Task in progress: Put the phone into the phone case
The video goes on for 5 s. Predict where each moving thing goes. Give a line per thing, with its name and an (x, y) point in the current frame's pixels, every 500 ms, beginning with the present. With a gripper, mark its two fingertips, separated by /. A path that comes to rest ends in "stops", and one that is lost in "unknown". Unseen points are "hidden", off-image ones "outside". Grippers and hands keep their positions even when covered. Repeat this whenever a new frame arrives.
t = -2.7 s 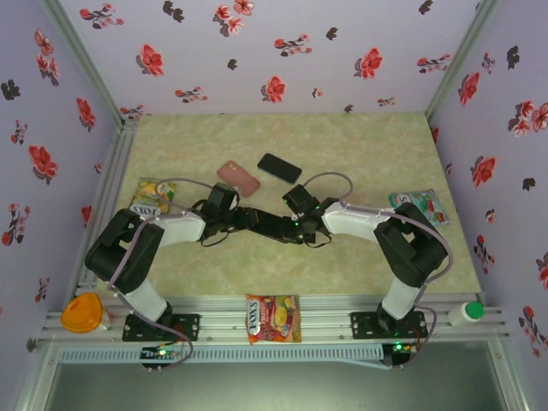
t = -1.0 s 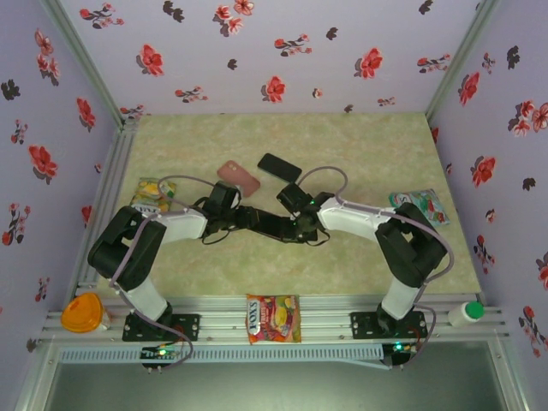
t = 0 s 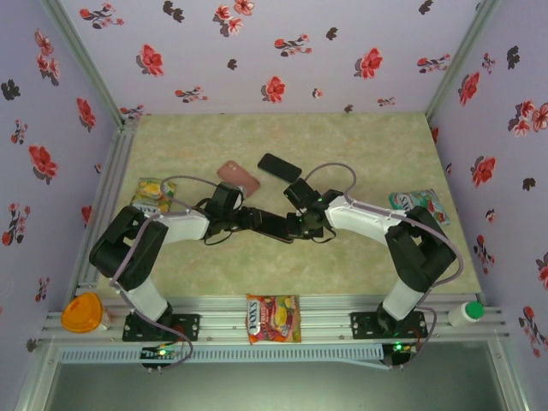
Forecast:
robot's right gripper: (295, 234)/(296, 234) (294, 236)/(295, 236) (293, 237)/(293, 237) (292, 238)/(293, 239) (292, 240)/(292, 240) (292, 236)/(293, 236) (296, 217)/(296, 217) (297, 222)/(298, 222) stops

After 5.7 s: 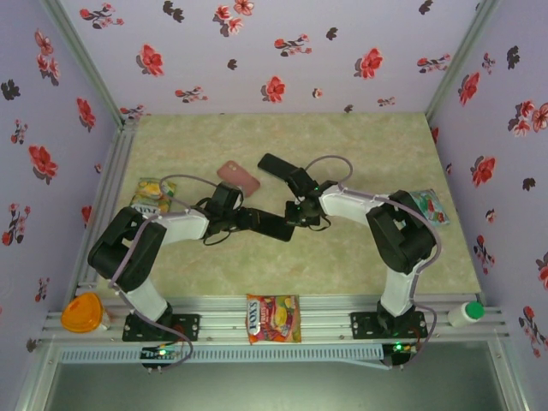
black phone with pale rim: (273, 225) (273, 225) (271, 226) (272, 226) (273, 226) (274, 226) (278, 225) (285, 219) (291, 213) (297, 209) (302, 207)
robot's left gripper: (246, 221)/(256, 219) (247, 221)/(257, 219) (240, 212)/(250, 210) (248, 232)/(257, 230) (257, 239)/(265, 238) (259, 237)/(266, 236) (260, 235)/(268, 233) (272, 219)/(280, 217) (278, 213)/(286, 212) (285, 207)/(293, 206) (290, 207)/(298, 206)
robot's right gripper: (293, 226)/(294, 226) (293, 224)/(294, 225) (288, 227)/(297, 228) (284, 213)/(290, 213) (278, 214)/(286, 214) (277, 218)/(284, 218) (281, 219)/(288, 219) (290, 216)/(297, 216) (296, 212)/(303, 214) (303, 208)/(310, 210) (307, 206)/(314, 208)

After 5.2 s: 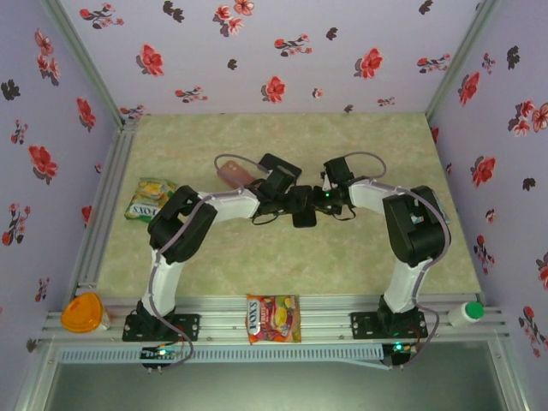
robot's left gripper: (292, 206)/(300, 204) (294, 204)/(302, 203) (293, 202)/(302, 200) (260, 182)/(269, 179) (227, 179)/(236, 174) (220, 189)/(229, 184) (218, 194)/(227, 188) (216, 195)/(225, 190) stops
robot's right gripper: (308, 206)/(315, 208) (312, 204)/(318, 207) (311, 201)/(321, 205) (305, 163)/(318, 168) (281, 150)/(297, 150) (272, 159)/(289, 156) (267, 169)/(284, 164) (264, 172)/(281, 166) (270, 167)/(289, 163) (268, 167)/(286, 162) (267, 173)/(285, 169)

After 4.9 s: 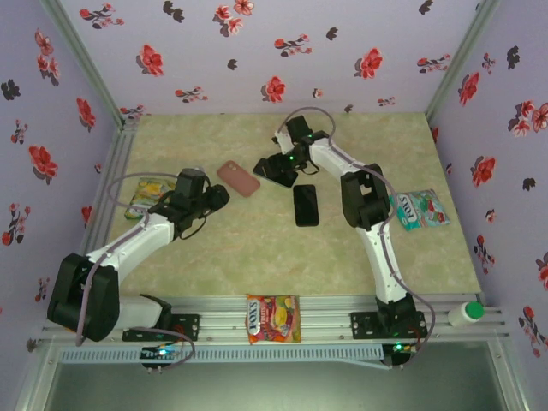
robot's left gripper: (216, 199)/(224, 193) (215, 199)/(224, 194) (215, 199)/(223, 194) (215, 199)/(223, 193) (214, 199)/(223, 193) (214, 199)/(222, 193) (214, 201)/(223, 195) (215, 189)/(224, 184) (223, 178)/(231, 173) (225, 170)/(233, 165) (233, 164)/(241, 159)
robot's right gripper: (267, 173)/(286, 168) (265, 179)/(283, 172) (262, 183)/(282, 174) (264, 186)/(283, 174) (263, 185)/(283, 171) (262, 185)/(281, 172) (265, 182)/(279, 172) (266, 182)/(279, 172) (267, 184)/(280, 174) stops

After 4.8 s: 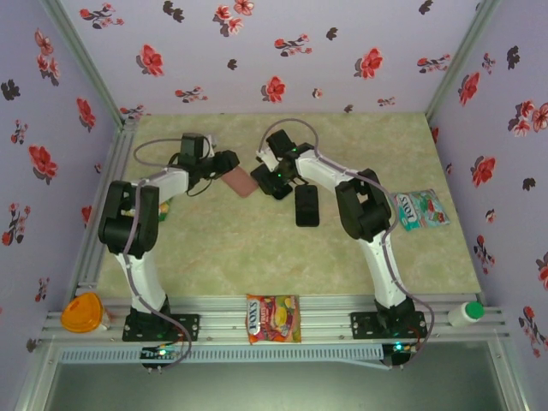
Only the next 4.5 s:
black phone with teal rim: (271, 182) (270, 180) (270, 189) (269, 191) (269, 193) (269, 195) stops
robot's left gripper: (230, 166)/(238, 160) (234, 162)/(241, 157) (240, 162)/(246, 156) (244, 171)/(249, 165) (248, 178)/(252, 172) (253, 186)/(256, 181) (256, 189)/(259, 185) stops
robot's right gripper: (266, 188)/(279, 178) (264, 185)/(277, 175) (265, 195)/(278, 184) (264, 198)/(277, 185) (264, 202)/(277, 190) (264, 201)/(277, 189) (263, 202)/(276, 189) (263, 202)/(276, 189) stops

